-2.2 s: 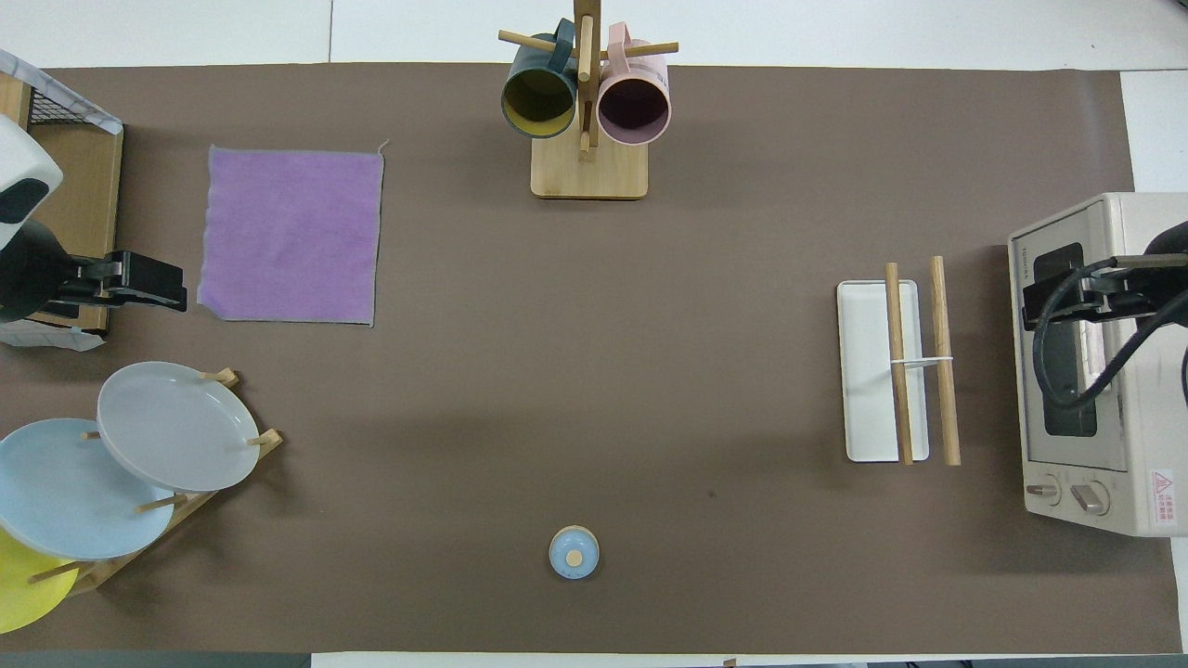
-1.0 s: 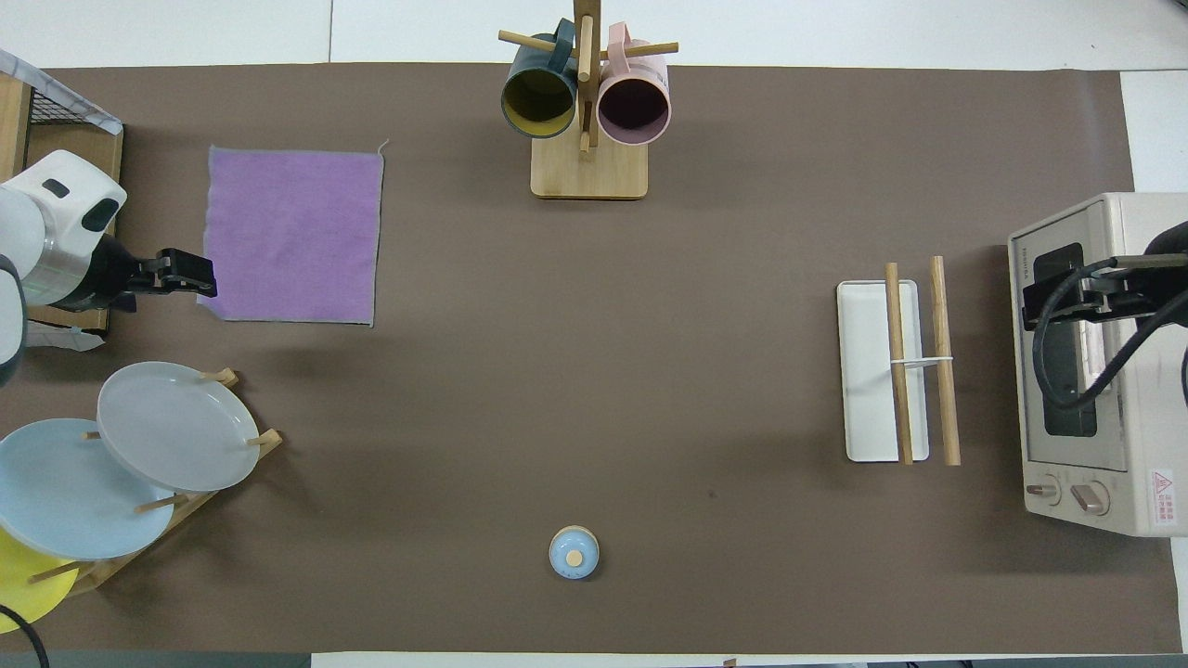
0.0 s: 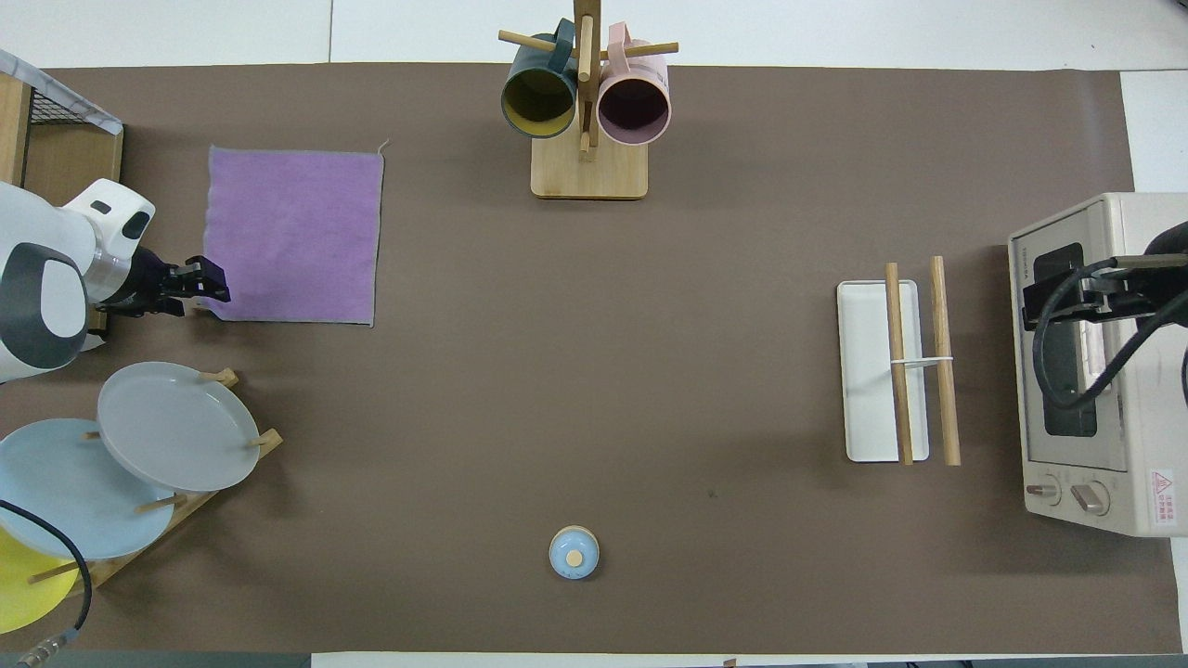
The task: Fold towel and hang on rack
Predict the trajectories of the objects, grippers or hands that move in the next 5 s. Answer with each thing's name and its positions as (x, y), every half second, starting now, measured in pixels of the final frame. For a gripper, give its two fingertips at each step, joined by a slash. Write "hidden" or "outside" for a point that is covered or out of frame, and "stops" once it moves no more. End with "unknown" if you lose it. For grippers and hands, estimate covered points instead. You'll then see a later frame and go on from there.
purple and grey towel: (291, 236) (291, 236) (291, 236) (293, 236) (330, 245) (351, 251) stops
robot's left gripper: (223, 292)/(181, 306) (214, 297)/(191, 305) (208, 300)/(207, 301) (209, 292)/(208, 292) (317, 298)/(315, 298) (364, 329)/(363, 329) (383, 327)/(334, 320) (333, 286)/(265, 288) (326, 280)/(271, 291) (337, 283)/(290, 294) (336, 287)/(303, 295)

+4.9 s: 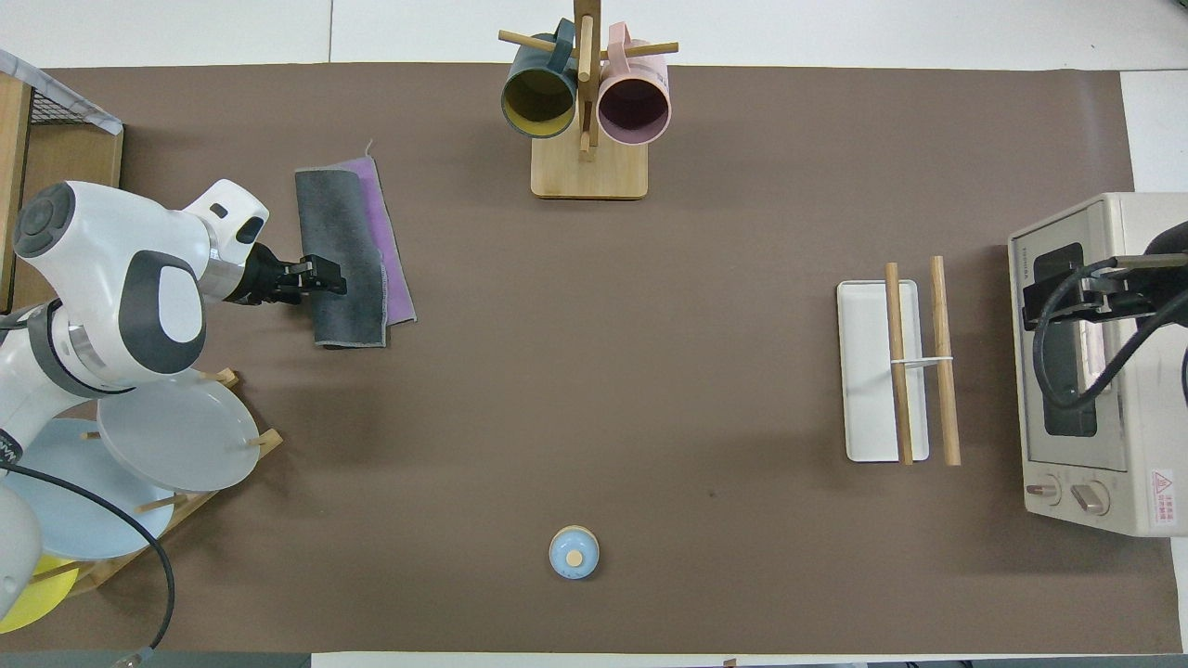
purple and grey towel: (353, 252) (353, 252) (353, 252) (346, 264) (347, 285) (394, 279) (452, 290) (496, 294) (529, 297) stops
robot's left gripper: (338, 287)/(301, 296) (328, 292)/(315, 296) (324, 293)/(322, 294) (307, 267)/(306, 269) (329, 246)/(329, 248) (362, 244)/(362, 246) (429, 249)/(429, 251) (489, 242)/(490, 245) (508, 252)/(509, 254) stops
robot's right gripper: (1139, 311)/(1031, 313) (1139, 311)/(1031, 313) (1139, 311)/(1031, 313) (1139, 312)/(1031, 314) (1068, 330)/(965, 342) (924, 368)/(837, 353) (756, 351)/(718, 267) (634, 340)/(641, 236) (578, 337)/(589, 235) (586, 332)/(585, 234) (553, 346)/(548, 252)

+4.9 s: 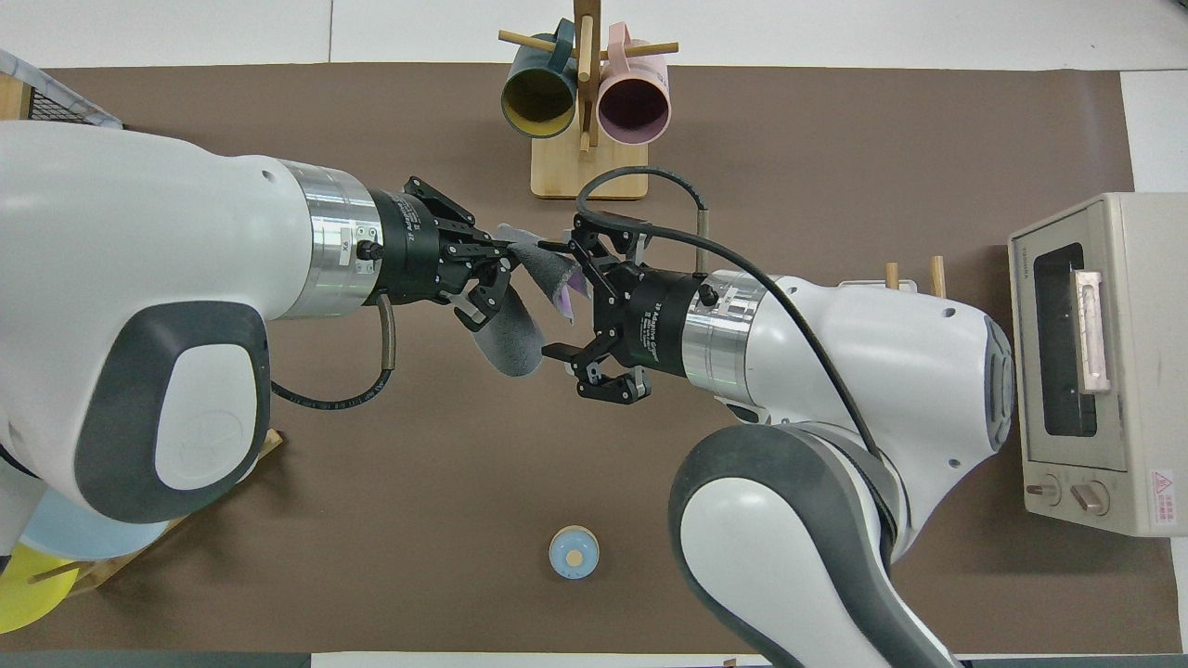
purple and grey towel: (525, 295) (522, 295) (525, 295) (558, 283) (722, 335) (887, 363) (915, 379) (937, 385) (948, 384) (950, 385) (939, 387)
robot's left gripper: (507, 252)/(508, 254) (507, 252)/(508, 254) (512, 255)/(522, 270) (492, 244)/(533, 329) (391, 224)/(397, 317) (289, 218)/(255, 298) (233, 244)/(164, 293) (159, 285)/(65, 305) (155, 287)/(54, 298) (158, 293)/(57, 299) (163, 288)/(63, 294)
robot's right gripper: (552, 347)/(548, 252) (556, 300)/(554, 261) (579, 244)/(579, 242) (608, 282)/(607, 280) (832, 332)/(831, 331) (921, 371)/(920, 370) (993, 376)/(992, 376) (1044, 361)/(1043, 362) (1052, 359)/(1050, 360) (1051, 376)/(1050, 376) (1044, 381)/(1043, 382)

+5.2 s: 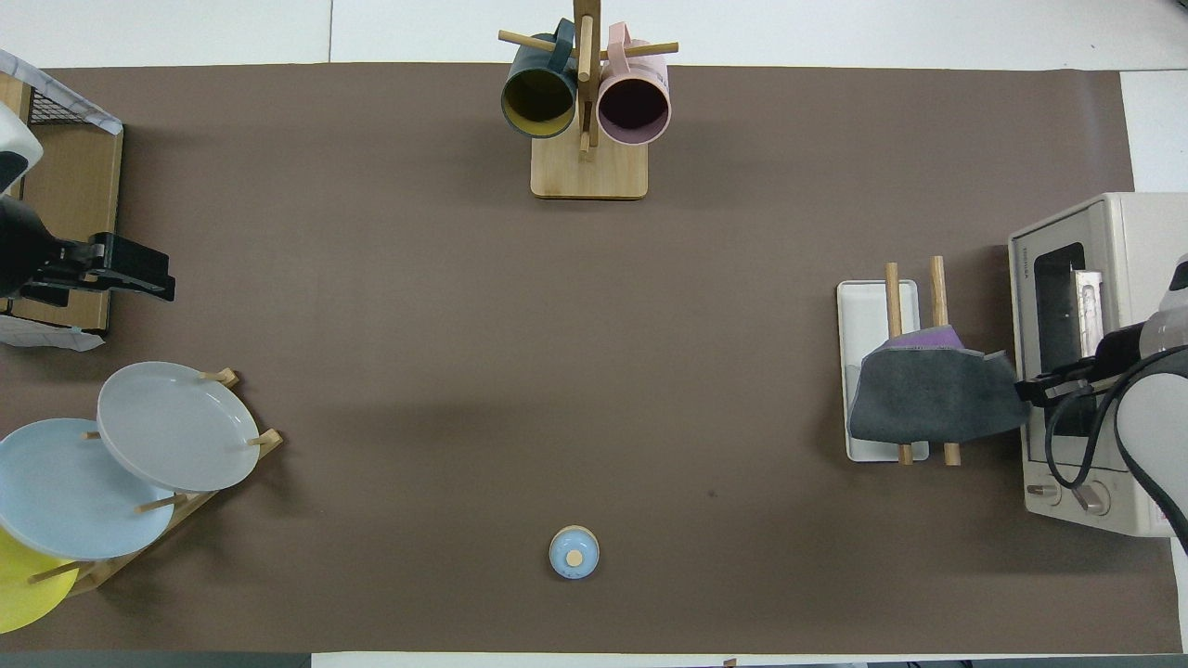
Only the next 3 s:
purple and grey towel: (934, 388) (911, 388) stops
robot's right gripper: (1046, 379)/(1031, 384) (1082, 350)/(1015, 378) (1099, 298)/(1008, 317) (1103, 319)/(1005, 326) (1117, 318)/(1014, 323) (1111, 313)/(1009, 320) (1111, 308)/(1008, 315)

